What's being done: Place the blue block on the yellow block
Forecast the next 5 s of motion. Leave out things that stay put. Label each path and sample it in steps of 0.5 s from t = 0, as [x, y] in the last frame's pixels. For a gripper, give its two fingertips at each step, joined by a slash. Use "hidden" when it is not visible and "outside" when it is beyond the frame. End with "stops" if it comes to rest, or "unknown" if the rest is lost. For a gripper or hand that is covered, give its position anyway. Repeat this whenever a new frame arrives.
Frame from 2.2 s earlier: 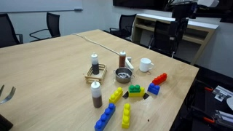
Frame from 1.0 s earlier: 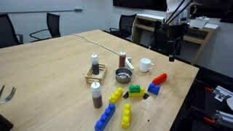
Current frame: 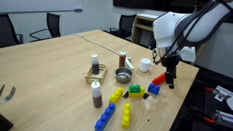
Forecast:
gripper: [173, 78]/[171, 87] [173, 77]/[171, 87] [167, 82]/[166, 91] [158, 86]/[158, 94] [156, 86]/[155, 94] [152, 84]/[151, 92] [151, 86]/[151, 92] [151, 87]/[151, 90] [152, 83]/[152, 86] [152, 79]/[151, 83] [151, 87]/[152, 92]

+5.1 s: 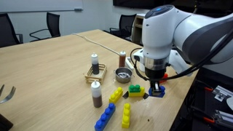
small blue block: [157, 91] [156, 91] [150, 91] [136, 101] [135, 104] [134, 105] [130, 108] [126, 111] [123, 113] [124, 115] [124, 117]
gripper: [152, 89]/[153, 95] [151, 90]/[153, 95] [144, 89]/[147, 95] [131, 100]/[136, 106] [129, 103]/[135, 108] [129, 103]/[135, 108] [127, 114]/[134, 117] [118, 113]/[126, 116] [118, 112]/[125, 115] [119, 113]/[126, 116] [120, 116]/[127, 118]

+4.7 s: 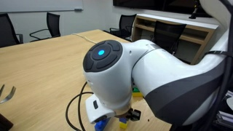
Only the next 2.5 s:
gripper: [119, 115]/[127, 118] [120, 116]/[127, 119] [119, 117]/[126, 119] [118, 116]/[125, 119] [118, 119]/[128, 124] [102, 113]/[123, 126]

